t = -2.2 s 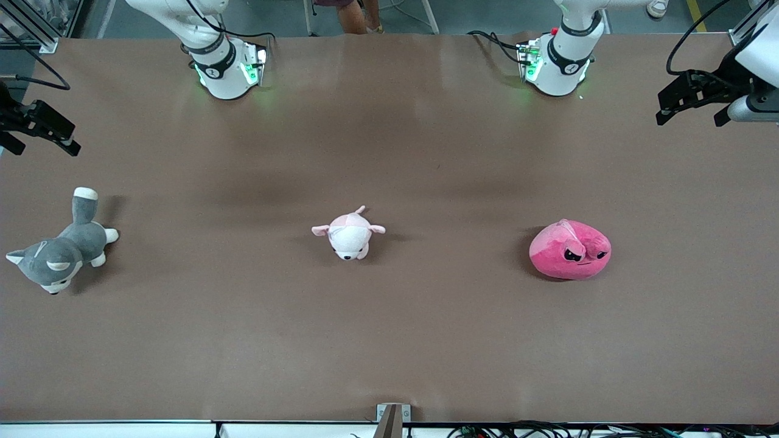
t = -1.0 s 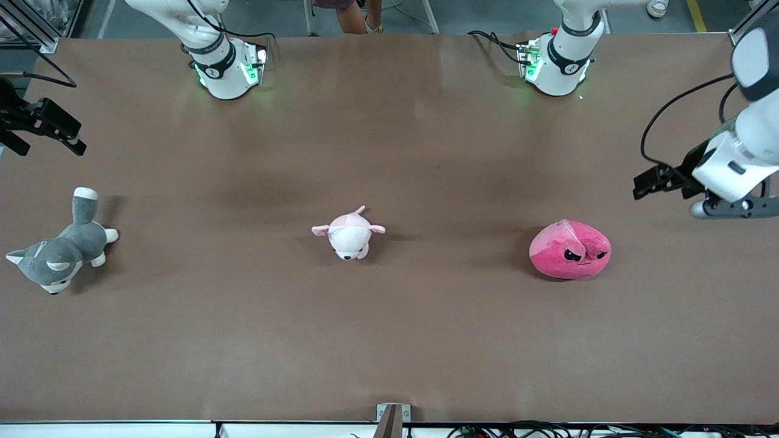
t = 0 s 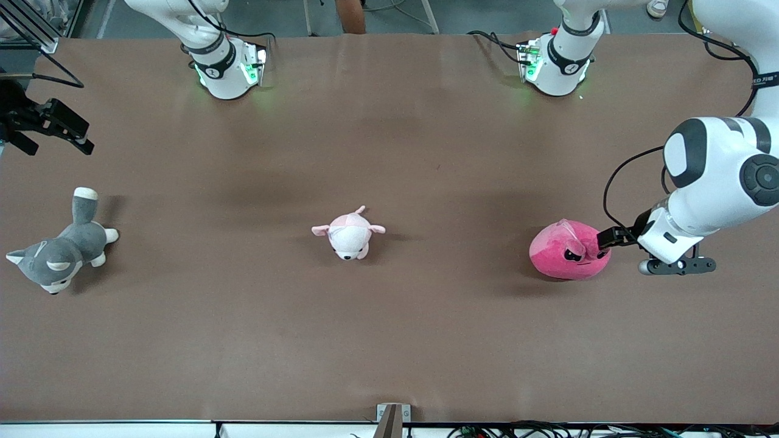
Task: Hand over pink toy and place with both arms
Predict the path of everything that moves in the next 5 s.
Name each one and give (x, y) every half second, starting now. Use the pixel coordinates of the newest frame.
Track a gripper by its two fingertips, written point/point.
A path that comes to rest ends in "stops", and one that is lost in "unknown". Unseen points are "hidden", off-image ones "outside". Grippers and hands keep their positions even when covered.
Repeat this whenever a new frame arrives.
bright pink round plush toy: (570, 249) (570, 249) (569, 249) (536, 244) (492, 237) (448, 227) (405, 205) (362, 183) (349, 181) (339, 178) (336, 176)
robot's left gripper: (602, 246)/(639, 244) (592, 250)/(625, 249) (594, 252)/(608, 251) (580, 252)/(586, 253) (521, 232)/(526, 233) (463, 212)/(468, 212) (403, 180)/(408, 180) (364, 160)/(369, 159) (350, 158)/(354, 157) (338, 151)/(342, 150) (338, 152)/(343, 151)
robot's right gripper: (38, 151)/(89, 151) (34, 149)/(85, 149) (32, 149)/(84, 149) (32, 149)/(84, 149) (38, 122)/(90, 122) (75, 108)/(122, 98) (138, 136)/(165, 125) (192, 151)/(212, 137) (232, 158)/(250, 144) (266, 164)/(286, 149) (278, 167)/(299, 153)

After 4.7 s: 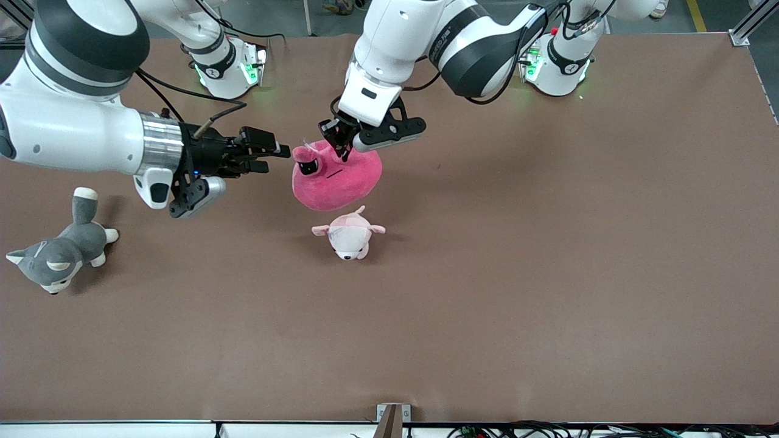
bright pink round plush toy: (337, 176) (336, 176) (336, 176) (339, 177) (332, 182) (318, 189) (283, 199) (243, 210) (202, 221) (189, 234) (194, 239)
robot's left gripper: (338, 151)/(342, 150) (338, 152)/(343, 151) (338, 153)/(342, 151) (338, 153)/(342, 152) (338, 154)/(342, 153) (330, 155)/(351, 150) (359, 166)/(399, 153) (465, 189)/(509, 175) (570, 194)/(618, 183) (644, 178)/(700, 173) (670, 138)/(728, 134)
robot's right gripper: (270, 166)/(290, 152) (285, 164)/(306, 149) (292, 164)/(313, 150) (302, 165)/(323, 151) (312, 162)/(316, 159) (310, 163)/(314, 160) (284, 157)/(288, 154) (196, 180)/(199, 178) (163, 200)/(165, 199) (155, 220)/(157, 219) (166, 224)/(167, 222)

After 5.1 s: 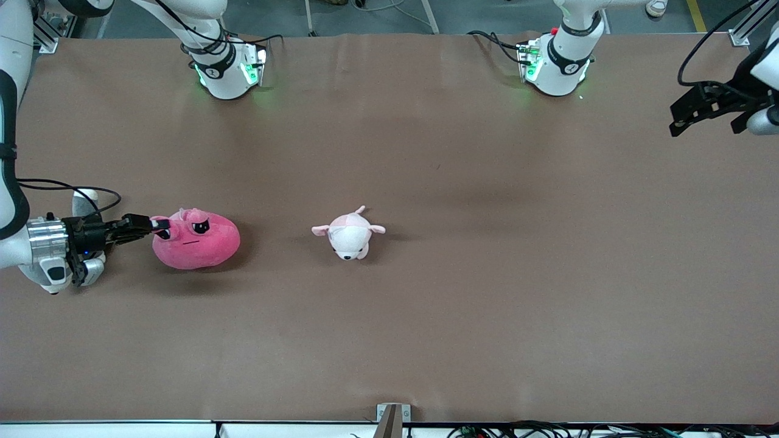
robot's left gripper: (675, 132)/(733, 129) (670, 126)/(726, 124) (660, 126)/(716, 125) (651, 126)/(706, 127) (643, 126)/(698, 127) (635, 124)/(690, 127) (628, 124)/(682, 128) (627, 125)/(681, 128) (629, 126)/(683, 128) (640, 135)/(695, 136) (648, 143)/(701, 144)
robot's right gripper: (167, 225)/(168, 224) (170, 226)/(172, 225) (174, 227)/(176, 225) (177, 227)/(178, 225) (182, 224)/(183, 223) (185, 225)/(185, 223) (183, 226)/(184, 225) (181, 228)/(182, 225) (165, 237)/(173, 226) (118, 231)/(137, 221) (61, 210)/(95, 205)

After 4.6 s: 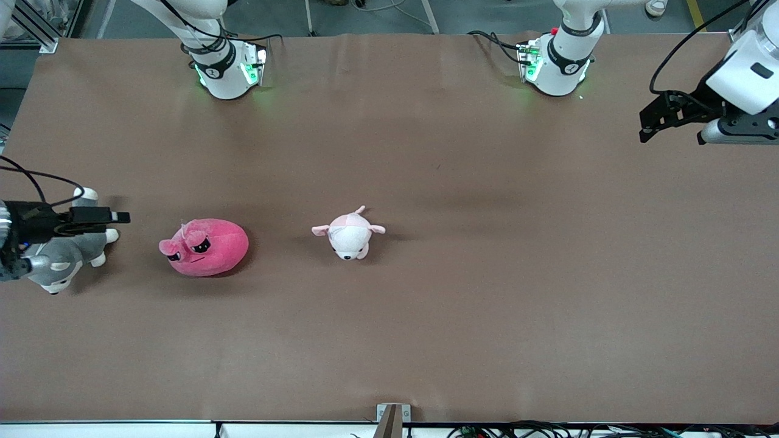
robot's right gripper: (106, 227)/(128, 218) (50, 205)/(87, 203) outside/(43, 193) outside/(21, 188) outside/(30, 175) (0, 170)/(55, 172) (9, 156)/(62, 158) (16, 156)/(68, 158) (14, 152)/(66, 154) (21, 152)/(73, 153) (23, 152)/(75, 153)

